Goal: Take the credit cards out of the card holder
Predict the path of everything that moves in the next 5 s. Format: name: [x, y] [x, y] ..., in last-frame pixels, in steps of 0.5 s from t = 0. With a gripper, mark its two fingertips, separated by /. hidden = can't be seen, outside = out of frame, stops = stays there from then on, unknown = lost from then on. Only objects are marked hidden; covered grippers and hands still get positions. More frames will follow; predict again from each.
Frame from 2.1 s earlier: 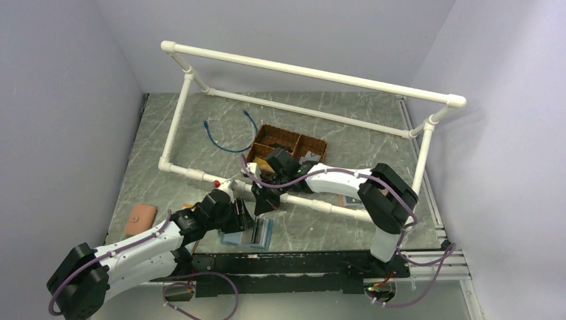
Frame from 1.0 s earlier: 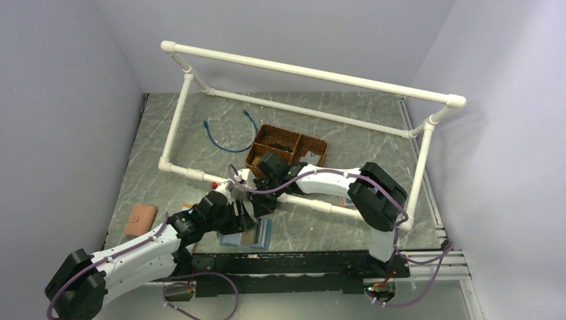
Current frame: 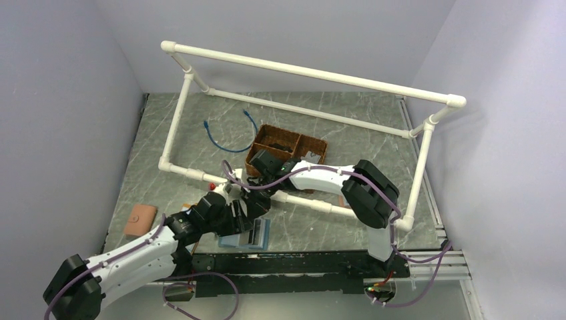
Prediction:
blue card holder: [244, 233] [242, 234] [242, 234] [242, 234] [242, 234] [243, 233] [245, 229] [247, 225] [247, 225] [246, 221] [244, 216]
gold card with black stripe: [245, 233] [243, 234] hidden hidden [236, 232] [237, 231] [240, 228] [243, 225] [243, 225] [242, 220] [242, 216]
left gripper: [250, 225]/[241, 232] [248, 226]/[239, 233] [247, 227]/[239, 233] [246, 226]/[237, 233] [242, 227]/[235, 233] [239, 227]/[234, 232] [242, 225]/[236, 230] [244, 224]/[238, 228] [242, 225]/[235, 230] [238, 222]/[230, 229] [235, 218]/[225, 227]

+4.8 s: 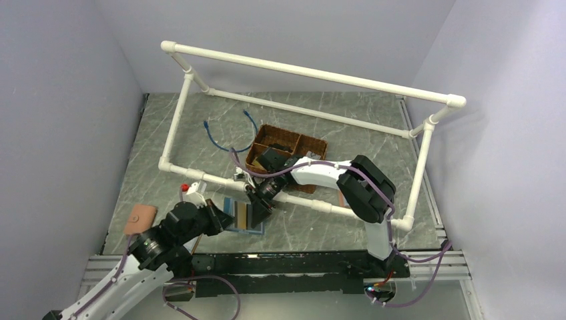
blue card holder: [244, 217] [244, 215] [246, 212] [248, 205] [250, 202] [252, 198] [252, 200] [247, 206] [238, 209] stops
gold card with black stripe: [242, 216] [243, 215] [247, 211] [250, 205] [252, 202] [253, 199] [252, 200] [253, 205] [253, 207] [259, 185] [271, 155]
left gripper: [234, 218]/[225, 227] [236, 218]/[227, 226] [239, 215]/[231, 222] [242, 209]/[234, 217] [243, 208]/[235, 216] [244, 206]/[237, 214] [242, 209]/[236, 216] [236, 212]/[231, 218] [228, 219]/[221, 226] [227, 219]/[220, 227] [230, 218]/[219, 230]
right gripper: [251, 227]/[256, 225] [254, 217]/[258, 216] [253, 213]/[257, 211] [252, 208]/[257, 207] [253, 204]/[258, 204] [254, 200]/[259, 201] [255, 201]/[260, 202] [257, 205]/[261, 206] [257, 206]/[262, 207] [262, 186]/[267, 186] [276, 155]/[281, 156]

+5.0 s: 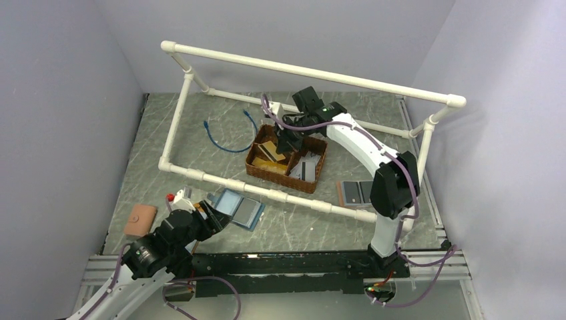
blue card holder: [238, 210] [238, 210] [238, 210] [238, 210] [238, 210] [238, 210] [238, 210] [238, 210] [238, 211] [243, 216] [250, 222]
gold card with black stripe: [272, 152] [273, 162] [273, 163] stops
left gripper: [230, 217]/[218, 231] [233, 217]/[221, 230] [233, 217]/[221, 230] [233, 217]/[221, 230] [233, 217]/[221, 230] [241, 216]/[230, 226] [249, 214]/[240, 220] [253, 212]/[243, 220] [254, 211]/[244, 220] [256, 214]/[245, 222] [258, 218]/[247, 225]
right gripper: [277, 152]/[282, 153] [278, 160]/[284, 161] [277, 161]/[283, 162] [277, 162]/[283, 163] [276, 163]/[282, 164] [280, 166]/[288, 167] [290, 181]/[310, 181] [291, 182]/[315, 181] [291, 183]/[316, 182] [289, 193]/[310, 192] [287, 208]/[301, 205]

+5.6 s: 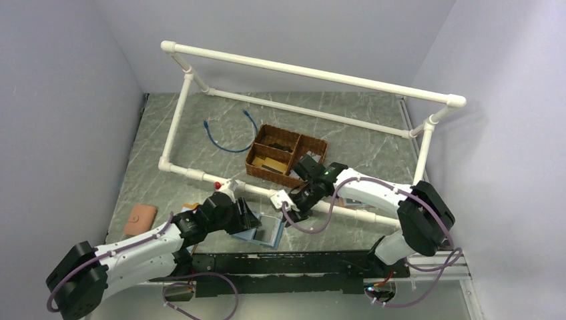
right gripper: [285, 226]/[290, 222] [277, 232]/[283, 231] [269, 236]/[276, 237] [264, 223]/[271, 223] [264, 221]/[270, 218] [264, 223]/[270, 220] [264, 225]/[269, 222] [261, 226]/[266, 223] [257, 225]/[262, 223] stops

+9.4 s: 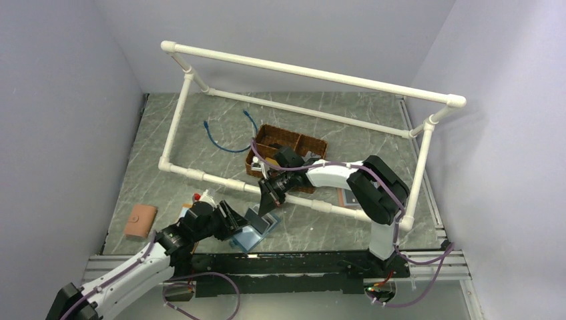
blue card holder: [254, 230] [255, 230] [253, 227] [251, 220] [250, 216] [247, 213] [245, 217] [251, 218] [256, 217] stops
dark grey card: [257, 221] [257, 223] [258, 219] [256, 211] [256, 208] [255, 207] [255, 215] [262, 218] [268, 217] stops
left gripper: [248, 222]/[239, 231] [250, 221]/[242, 230] [250, 218]/[241, 228] [251, 214]/[244, 221] [252, 211]/[245, 217] [247, 212]/[241, 218] [246, 217]/[241, 223] [251, 218]/[247, 224] [257, 217]/[253, 222] stops
right gripper: [258, 216]/[263, 214] [256, 221]/[261, 220] [258, 218]/[263, 216] [258, 211]/[263, 210] [258, 207]/[263, 207] [257, 208]/[262, 207] [265, 195]/[271, 210] [272, 195]/[280, 218] [271, 199]/[283, 223] [271, 202]/[281, 220] [274, 207]/[279, 217]

